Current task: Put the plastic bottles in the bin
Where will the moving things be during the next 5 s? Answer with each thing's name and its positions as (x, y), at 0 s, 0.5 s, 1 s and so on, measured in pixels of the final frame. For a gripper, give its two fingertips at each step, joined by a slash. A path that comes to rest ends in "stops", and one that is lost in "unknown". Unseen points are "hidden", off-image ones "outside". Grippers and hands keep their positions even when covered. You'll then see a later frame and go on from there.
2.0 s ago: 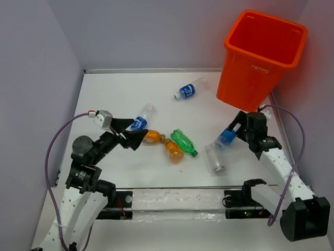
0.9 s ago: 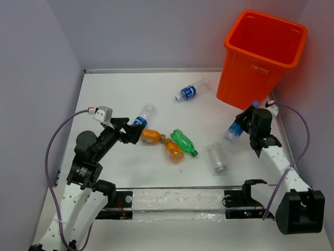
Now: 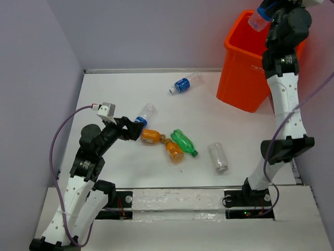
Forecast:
clear bottle with blue label and white cap: (186, 83) (185, 82) (186, 84) (188, 86) (190, 88) (193, 93) (198, 105) (199, 114) (196, 117) (196, 114) hidden
robot's left gripper: (129, 119)/(144, 122) (131, 119)/(146, 121) (158, 89)/(174, 95) (177, 77)/(190, 84) (181, 84)/(194, 91) (180, 95)/(189, 100) (186, 99)/(197, 103) (188, 124)/(198, 129) (186, 126)/(196, 131) (181, 124)/(195, 131) (136, 115)/(154, 121)
robot's right gripper: outside (262, 11)/(284, 18) (223, 76)/(235, 77) (225, 108)/(234, 109) (219, 114)/(230, 115) (218, 115)/(229, 115) (205, 117)/(215, 118) (197, 118)/(203, 116) (194, 111)/(200, 108) (198, 100)/(202, 99) (263, 11)/(278, 16)

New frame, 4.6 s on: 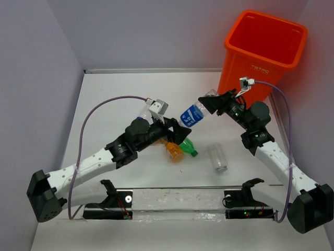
clear unlabelled wide-mouth bottle: (217, 157) (217, 157) (217, 157) (217, 157) (217, 157) (236, 101) (257, 40) hidden hidden hidden hidden
robot's left gripper: (176, 121)/(190, 129) (135, 118)/(153, 123) (136, 125)/(154, 131) (136, 125)/(154, 131) (134, 124)/(152, 131) (135, 124)/(153, 131) (136, 125)/(154, 131) (135, 125)/(153, 131) (136, 125)/(154, 129) (147, 137)/(163, 138) (158, 149)/(172, 148)
robot's right gripper: (200, 96)/(205, 95) outside/(295, 6) (256, 19)/(279, 24) (212, 124)/(229, 126) (210, 151)/(226, 154) (212, 146)/(223, 147) (245, 40)/(261, 45) (258, 25)/(281, 29) (188, 105)/(200, 101) (177, 140)/(190, 134) (180, 144)/(191, 139)

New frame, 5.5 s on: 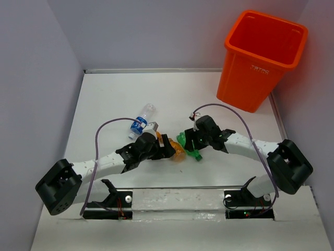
green bottle: (189, 146) (190, 152) (197, 143) (224, 65) hidden hidden hidden hidden hidden hidden hidden
small orange bottle: (176, 150) (174, 152) (173, 152) (175, 149) (172, 146) (175, 143) (177, 140) (181, 142) (184, 144) (199, 117) (226, 67)
robot's left gripper: (161, 152)/(175, 150) (165, 150)/(180, 149) (169, 152)/(179, 151) (170, 149)/(180, 149) (167, 142)/(177, 146) (170, 135)/(180, 141) (173, 136)/(183, 143) (175, 135)/(184, 142) (180, 139)/(189, 147) (168, 129)/(183, 137) (149, 135)/(166, 136)
robot's right gripper: (185, 148)/(194, 144) (186, 154)/(195, 151) (192, 148)/(202, 145) (225, 59)/(240, 60) (259, 27)/(282, 31) (183, 108)/(194, 102) (175, 130)/(183, 123) (174, 136)/(180, 128) (171, 135)/(175, 131) (176, 123)/(182, 120) (240, 32)/(251, 34)

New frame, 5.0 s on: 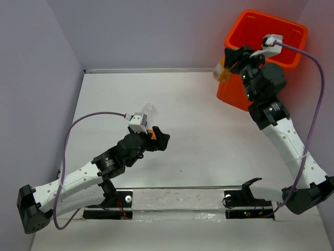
small orange bottle: (153, 136) (153, 136) (153, 136) (153, 136) (153, 137) (155, 140) (155, 142) (157, 121) (221, 74) hidden hidden
clear bottle with blue label and white cap: (142, 120) (142, 120) (142, 120) (142, 120) (142, 120) (140, 119) (125, 103) (124, 112) (133, 114) (146, 109) (164, 105)
robot's left gripper: (152, 133)/(168, 135) (137, 139)/(153, 135) (131, 123)/(147, 118) (138, 112)/(156, 111) (138, 116)/(154, 117) (136, 117)/(147, 117) (117, 96)/(129, 93) (119, 106)/(131, 104) (129, 111)/(140, 111) (141, 100)/(150, 101) (161, 96)/(168, 98)
robot's right gripper: (225, 48)/(235, 49) (259, 24)/(280, 30) (198, 72)/(211, 64) (176, 122)/(182, 112) (173, 130)/(178, 118) (163, 137)/(168, 124) (149, 147)/(154, 133) (148, 127)/(155, 117) (261, 5)/(280, 7) (215, 51)/(232, 52) (160, 125)/(167, 115)

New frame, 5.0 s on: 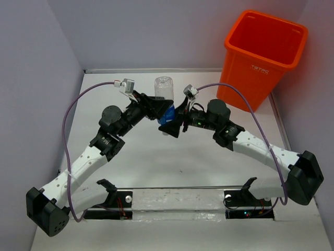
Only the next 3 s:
clear bottle with blue label and white cap: (165, 105) (165, 102) (184, 73) (257, 36) hidden hidden hidden
robot's left gripper: (163, 97)/(171, 99) (163, 96)/(173, 99) (131, 105)/(148, 107) (123, 124)/(141, 126) (120, 123)/(138, 125) (118, 122)/(136, 124) unknown
robot's right gripper: (158, 128)/(164, 116) (158, 119)/(162, 113) (172, 88)/(181, 83) (261, 18)/(279, 22) (253, 28)/(274, 34) (193, 129)/(200, 122) unknown

